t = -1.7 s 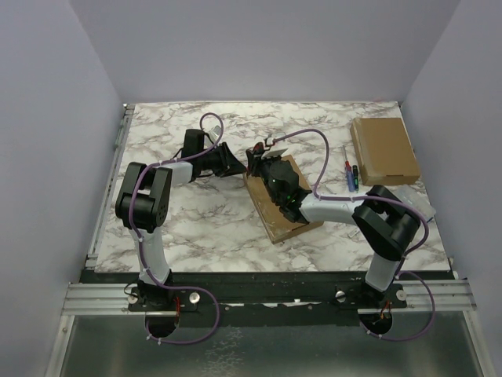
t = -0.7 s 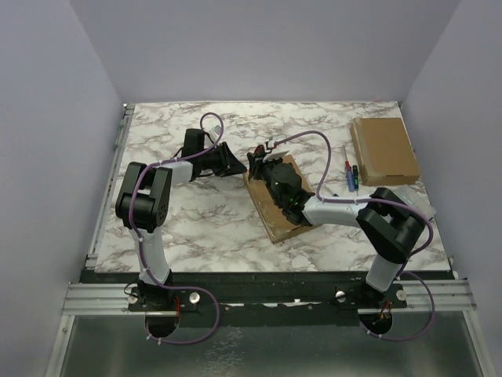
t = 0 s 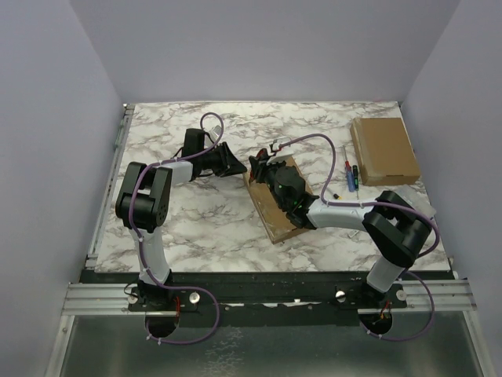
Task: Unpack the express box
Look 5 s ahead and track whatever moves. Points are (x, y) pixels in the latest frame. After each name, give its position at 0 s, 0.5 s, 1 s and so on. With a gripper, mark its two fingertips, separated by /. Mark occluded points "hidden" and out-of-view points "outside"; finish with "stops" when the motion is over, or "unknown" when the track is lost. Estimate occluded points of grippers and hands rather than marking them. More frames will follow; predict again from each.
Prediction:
red and black utility knife: (257, 165) (258, 173) (259, 180) (260, 188) (262, 196) (264, 204) (265, 212) (266, 218) (268, 221) (271, 223) (273, 224)
robot's left gripper: (241, 170)/(245, 168) (241, 170)/(245, 168) (241, 170)/(245, 168) (242, 169)/(246, 167) (242, 169)/(246, 167) (242, 169)/(246, 167) (242, 169)/(246, 167) (242, 169)/(247, 167) (229, 171)/(242, 167) (244, 204)/(259, 200) (243, 198)/(258, 195)
robot's right gripper: (251, 157)/(256, 156) (249, 159)/(254, 158) (251, 170)/(256, 168) (254, 179)/(259, 177) (255, 185)/(260, 184) (260, 197)/(265, 196) (265, 209)/(270, 207) (268, 217)/(274, 216) (270, 220)/(276, 218) stops

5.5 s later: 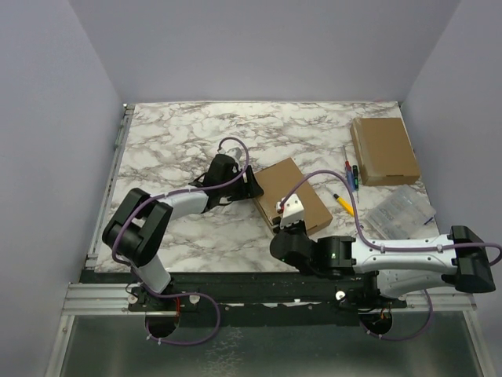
brown cardboard box: (292, 200) (293, 201) (294, 201) (294, 201) (291, 199) (287, 198) (289, 199) (290, 200) (287, 200) (282, 198) (270, 192)
red and black utility knife: (278, 225) (286, 234) (286, 234) (287, 235) (284, 235) (281, 234) (277, 228) (293, 221) (312, 230) (318, 227) (312, 196)
robot's left gripper: (246, 193)/(261, 191) (249, 189)/(263, 188) (250, 187)/(264, 186) (250, 186)/(264, 184) (250, 184)/(264, 182) (239, 181)/(256, 180) (254, 201)/(270, 204) (240, 187)/(257, 187) (253, 146)/(268, 145) (259, 163)/(273, 160) (231, 179)/(244, 174)
robot's right gripper: (276, 224)/(281, 222) (282, 225)/(287, 223) (281, 226)/(287, 224) (282, 227)/(287, 225) (281, 227)/(286, 225) (275, 225)/(281, 222) (267, 220)/(272, 217) (293, 210)/(299, 208) (326, 213)/(332, 215) (319, 226)/(323, 229) (309, 184)/(313, 186)

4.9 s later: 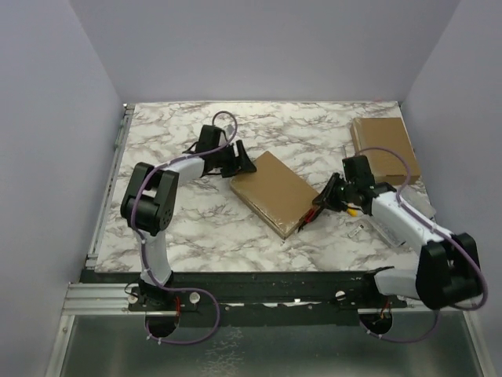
brown cardboard box: (276, 194) (262, 190) (261, 192) (258, 191) (252, 188) (253, 187) (254, 187) (255, 187) (258, 186) (259, 186) (261, 185)
red and black utility knife: (312, 214) (317, 178) (315, 192) (300, 193) (302, 170) (299, 164) (296, 158) (294, 156) (293, 156) (293, 159) (293, 167)
robot's left gripper: (243, 173)/(256, 169) (218, 213)/(233, 206) (224, 154)/(242, 150) (224, 177)/(241, 173) (212, 183)/(231, 183) (249, 202)/(257, 223) (266, 213)/(267, 230) (274, 206)/(278, 219) (276, 206)/(279, 219) (277, 206)/(281, 218) (279, 206)/(283, 217)
robot's right gripper: (314, 202)/(318, 204) (316, 158)/(320, 159) (318, 190)/(323, 191) (297, 177)/(301, 179) (302, 159)/(307, 160) (296, 141)/(300, 142) (298, 146)/(302, 147) (293, 144)/(298, 145) (292, 144)/(297, 144) (293, 146)/(298, 146) (292, 156)/(297, 156)

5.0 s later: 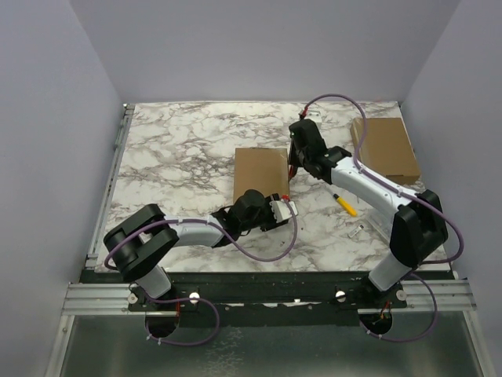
red and black utility knife: (293, 167) (295, 178) (299, 183) (301, 188) (302, 191) (303, 194) (304, 195) (304, 195) (309, 194) (331, 194) (322, 221)
robot's left gripper: (279, 206)/(283, 217) (281, 205)/(286, 214) (283, 204)/(288, 213) (285, 204)/(289, 212) (285, 204)/(289, 212) (285, 205)/(289, 212) (285, 205)/(290, 212) (286, 205)/(290, 212) (284, 201)/(293, 215) (281, 198)/(292, 218) (260, 166)/(277, 184)
robot's right gripper: (292, 156)/(297, 156) (294, 168)/(299, 168) (298, 174)/(303, 175) (299, 178)/(305, 179) (300, 183)/(306, 183) (302, 185)/(307, 186) (303, 188)/(309, 189) (304, 189)/(310, 189) (306, 183)/(311, 184) (334, 182)/(340, 183) (319, 210)/(324, 210)

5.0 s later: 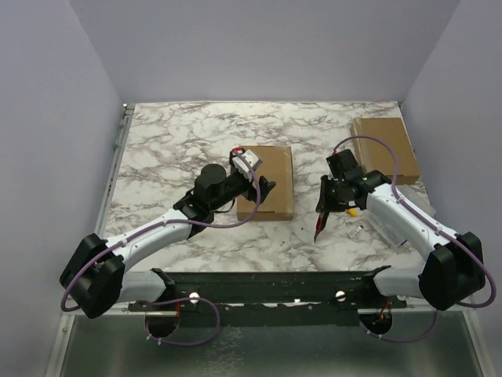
brown cardboard box: (265, 183) (265, 183) (265, 183) (265, 183) (265, 183) (262, 184) (256, 182) (257, 177) (260, 174) stops
robot's left gripper: (259, 166)/(276, 183) (232, 160)/(253, 164) (232, 172)/(251, 173) (231, 174)/(250, 174) (231, 173)/(250, 172) (231, 186)/(242, 183) (231, 182)/(239, 179) (232, 183)/(241, 179) (238, 200)/(248, 196) (206, 168)/(227, 161) (191, 119)/(218, 119)
robot's right gripper: (319, 210)/(324, 210) (316, 211)/(320, 212) (312, 210)/(317, 211) (310, 204)/(325, 206) (298, 194)/(312, 196) (281, 197)/(295, 199) (259, 192)/(273, 190) (247, 182)/(262, 180) (242, 175)/(258, 172) (250, 157)/(272, 151) (312, 189)/(339, 194)

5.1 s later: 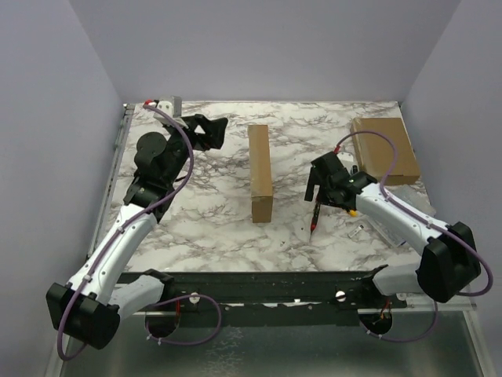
red and black utility knife: (316, 213) (316, 215) (319, 210) (325, 196) (326, 191) (326, 190) (325, 189) (292, 168) (273, 157) (277, 158) (282, 159)
robot's left gripper: (201, 115)/(225, 118) (219, 134)/(239, 142) (227, 134)/(247, 147) (296, 192)/(314, 216) (302, 193)/(321, 215) (310, 196)/(322, 209) (313, 200)/(317, 204) (285, 185)/(289, 187) (261, 171)/(265, 172) (268, 179)/(270, 180) (276, 179)/(277, 180)
robot's right gripper: (312, 196)/(339, 202) (315, 210)/(328, 215) (325, 207)/(327, 209) (328, 182)/(331, 186) (327, 189)/(330, 192) (326, 189)/(329, 193) (319, 182)/(334, 200) (320, 156)/(347, 163) (284, 172)/(299, 166) (281, 165)/(281, 157) (276, 162)/(275, 160)

